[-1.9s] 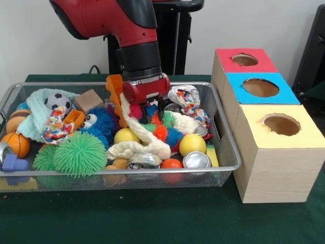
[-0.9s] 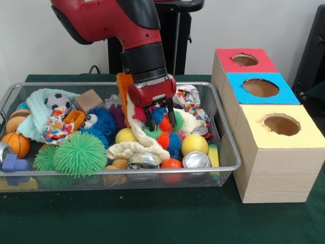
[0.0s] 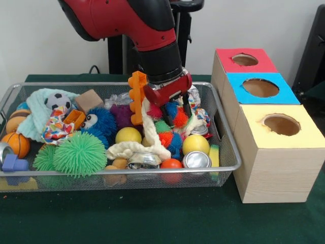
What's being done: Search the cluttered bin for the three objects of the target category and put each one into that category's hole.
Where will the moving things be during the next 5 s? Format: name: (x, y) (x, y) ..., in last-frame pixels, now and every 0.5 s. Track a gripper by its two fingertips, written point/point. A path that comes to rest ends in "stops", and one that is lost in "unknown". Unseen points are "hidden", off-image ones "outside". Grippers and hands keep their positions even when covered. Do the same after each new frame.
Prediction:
large green spiky ball: (80, 155) (80, 155) (80, 155) (80, 155) (80, 155) (78, 155) (68, 156) (64, 156) (68, 156) (74, 155) (76, 154)
gripper: (185, 120)/(173, 128) (188, 108)/(177, 118) (172, 99)/(159, 110) (158, 106)/(143, 116) (151, 118)/(135, 128) (129, 143)/(110, 150) (99, 150)/(79, 152) (94, 149)/(73, 151) (97, 159)/(77, 159) (106, 165)/(87, 163) (106, 165)/(88, 163)

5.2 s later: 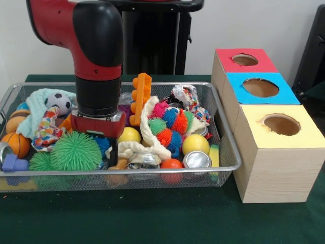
small brown teddy bear: (118, 172) (120, 172) (122, 172) (120, 172) (117, 173) (117, 173) (115, 173) (121, 169) (120, 137) (106, 109) (112, 99)
large green spiky ball: (76, 154) (79, 153) (79, 153) (79, 151) (78, 149) (78, 149) (77, 150) (79, 149) stops
crushed silver can: (144, 166) (148, 164) (153, 160) (150, 163) (147, 166) (146, 166) (146, 166) (147, 165) (143, 166) (139, 166) (139, 166)
gripper: (106, 165)/(88, 163) (116, 163)/(98, 160) (132, 161)/(112, 157) (127, 167)/(108, 163) (123, 177)/(106, 174) (123, 177)/(105, 175) (114, 178)/(113, 178) (115, 177)/(114, 177) (124, 153)/(123, 153) (107, 119)/(106, 119) (106, 104)/(105, 104)

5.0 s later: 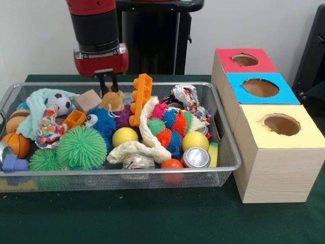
small brown teddy bear: (112, 99) (132, 94) (152, 87) (159, 83) (158, 79) (161, 73) (169, 64) (180, 53) (195, 49) (205, 43) (215, 37)
gripper: (108, 103)/(107, 103) (127, 99)/(126, 99) (149, 92)/(148, 92) (158, 87)/(158, 87) (155, 84)/(154, 84) (159, 78)/(159, 79) (167, 67)/(167, 68) (176, 57)/(176, 58) (193, 53)/(193, 53) (202, 48)/(202, 49) (212, 42)/(212, 43)

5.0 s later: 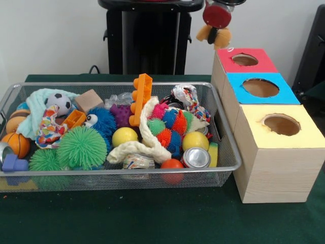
small brown teddy bear: (215, 37) (231, 33) (243, 32) (247, 39) (246, 49) (241, 54) (238, 53) (240, 53) (241, 52) (243, 53) (243, 55)
gripper: (214, 41)/(214, 41) (228, 38)/(228, 38) (241, 36)/(241, 37) (245, 43)/(245, 43) (245, 54)/(245, 55) (239, 58)/(239, 59) (236, 57)/(235, 58) (238, 56)/(238, 56) (239, 55)/(239, 56) (241, 58)/(241, 58) (240, 53)/(239, 63)

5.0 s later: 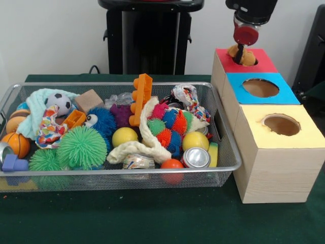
small brown teddy bear: (243, 55) (243, 55) (247, 53) (246, 43) (244, 42) (247, 47) (249, 52) (246, 54) (246, 54) (244, 55) (242, 56)
gripper: (240, 54)/(239, 62) (240, 53)/(238, 62) (244, 49)/(241, 59) (245, 38)/(240, 47) (244, 37)/(239, 46) (246, 41)/(242, 51) (252, 47)/(248, 56) (255, 51)/(250, 61) (253, 53)/(249, 62) (243, 49)/(238, 58) (241, 47)/(235, 56)

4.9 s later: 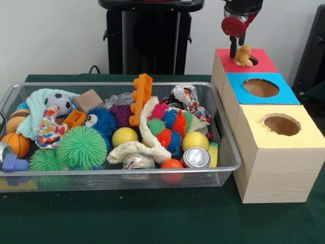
gripper: (241, 47)/(235, 56) (241, 46)/(235, 55) (240, 38)/(234, 47) (238, 25)/(231, 34) (236, 24)/(231, 31) (235, 28)/(235, 28) (240, 31)/(240, 31) (240, 36)/(240, 36) (244, 41)/(244, 41) (245, 41)/(245, 41) (244, 46)/(244, 46)

